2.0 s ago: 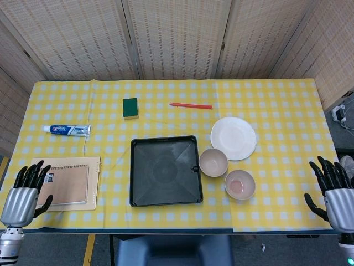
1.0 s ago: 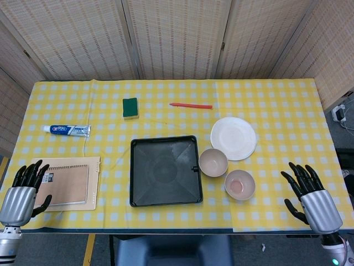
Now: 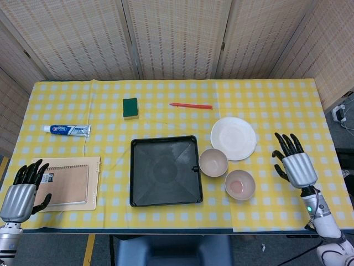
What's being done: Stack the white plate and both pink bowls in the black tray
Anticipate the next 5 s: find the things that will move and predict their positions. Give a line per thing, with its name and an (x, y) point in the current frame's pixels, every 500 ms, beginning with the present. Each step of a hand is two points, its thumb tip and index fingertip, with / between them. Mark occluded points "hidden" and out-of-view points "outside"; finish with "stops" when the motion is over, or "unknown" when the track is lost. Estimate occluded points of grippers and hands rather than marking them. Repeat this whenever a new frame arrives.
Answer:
white plate: (233, 139) (233, 139) (233, 139) (233, 138) (233, 138) (232, 135) (233, 132) (233, 133) (238, 127) (207, 145) (174, 165)
left robot hand: (50, 194)/(48, 164) (47, 194)/(44, 163) (46, 194)/(44, 163) (48, 194)/(45, 163) (48, 194)/(45, 163) (48, 194)/(44, 162) (49, 196)/(44, 162) (46, 195)/(40, 162) (49, 196)/(45, 163) (47, 195)/(41, 162) (45, 196)/(38, 162)
right robot hand: (275, 165)/(273, 156) (258, 161)/(255, 152) (248, 160)/(245, 152) (243, 160)/(241, 153) (241, 159)/(238, 152) (240, 157)/(238, 152) (237, 154)/(237, 150) (237, 150)/(237, 147) (246, 146)/(246, 143) (220, 165)/(220, 161) (188, 177)/(187, 177)

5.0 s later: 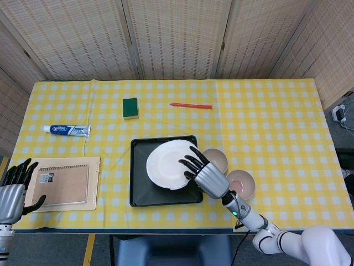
white plate: (174, 165) (163, 163) (158, 167) (158, 168) (161, 170) stops
left robot hand: (45, 196)/(38, 162) (34, 194)/(23, 161) (32, 194)/(20, 160) (30, 193)/(17, 160) (31, 193)/(19, 160) (34, 194)/(24, 160) (38, 195)/(29, 161) stops
right robot hand: (188, 177)/(187, 177) (171, 175)/(168, 171) (165, 176)/(163, 172) (168, 178)/(157, 168) (173, 181)/(159, 166) (191, 181)/(178, 166) (219, 180)/(213, 170) (241, 193)/(236, 183) (257, 202)/(254, 192) (253, 198)/(251, 192) (249, 196)/(247, 192)

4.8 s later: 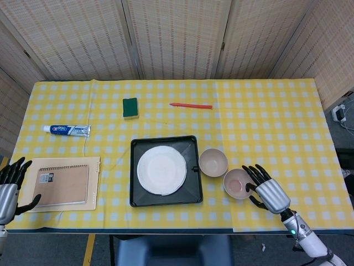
pink bowl: (238, 184) (239, 181) (240, 178) (206, 175) (182, 168) (162, 163) stops
left robot hand: (40, 194)/(32, 161) (39, 194)/(30, 161) (40, 194)/(32, 161) (41, 195)/(33, 161) (32, 194)/(20, 160) (24, 192)/(10, 158) (23, 191)/(8, 157) (24, 190)/(13, 158) (30, 191)/(20, 159) (32, 192)/(23, 159) (34, 194)/(24, 160)
right robot hand: (250, 197)/(247, 191) (248, 195)/(247, 192) (250, 193)/(249, 191) (219, 188)/(217, 186) (193, 180)/(190, 177) (172, 174)/(168, 171) (168, 176)/(156, 164) (182, 176)/(166, 159) (213, 177)/(201, 162) (225, 176)/(216, 166) (227, 177)/(219, 169)

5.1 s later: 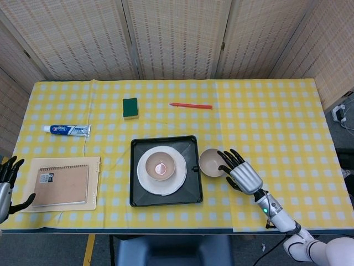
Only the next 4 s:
pink bowl: (213, 162) (213, 162) (213, 162) (211, 162) (192, 162) (170, 163) (159, 161) (157, 162) (159, 165)
left robot hand: (34, 194)/(24, 160) (32, 194)/(20, 159) (32, 195)/(18, 159) (33, 196)/(20, 160) (33, 196)/(20, 160) stops
right robot hand: (227, 177)/(219, 169) (225, 176)/(219, 169) (223, 174)/(220, 172) (223, 172)/(221, 170) (206, 171)/(203, 170) (185, 171)/(182, 169) (172, 168)/(169, 167) (169, 170)/(166, 168) (176, 175)/(164, 159)

